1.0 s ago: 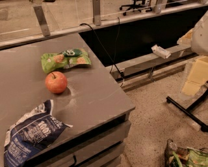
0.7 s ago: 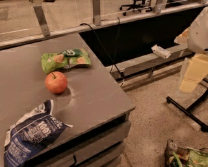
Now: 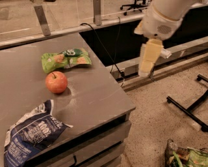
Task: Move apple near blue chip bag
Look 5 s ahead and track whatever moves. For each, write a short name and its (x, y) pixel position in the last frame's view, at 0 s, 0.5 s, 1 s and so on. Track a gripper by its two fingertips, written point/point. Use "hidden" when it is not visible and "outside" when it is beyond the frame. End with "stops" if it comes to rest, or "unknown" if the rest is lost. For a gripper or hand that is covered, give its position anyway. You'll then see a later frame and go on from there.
red apple: (56, 83) (56, 83) (56, 83) (56, 83) (56, 83) (56, 83) (55, 83) (63, 79) (71, 79) (66, 83) (55, 93)
robot gripper: (135, 32)/(143, 75) (101, 31)/(111, 71) (73, 34)/(86, 73) (58, 46)/(76, 83) (51, 59)/(72, 93) (49, 68)/(64, 94) (48, 75)/(58, 91) (56, 70)/(66, 87) (64, 69)/(73, 87) (59, 74)/(69, 93) (48, 83)/(60, 104)

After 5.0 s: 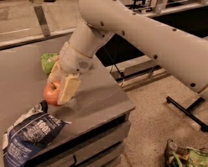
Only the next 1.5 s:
red apple: (55, 93) (58, 102) (57, 104) (57, 105)
robot gripper: (48, 83)/(60, 104) (50, 91)/(63, 113) (50, 94)/(63, 116) (49, 95)/(63, 116)

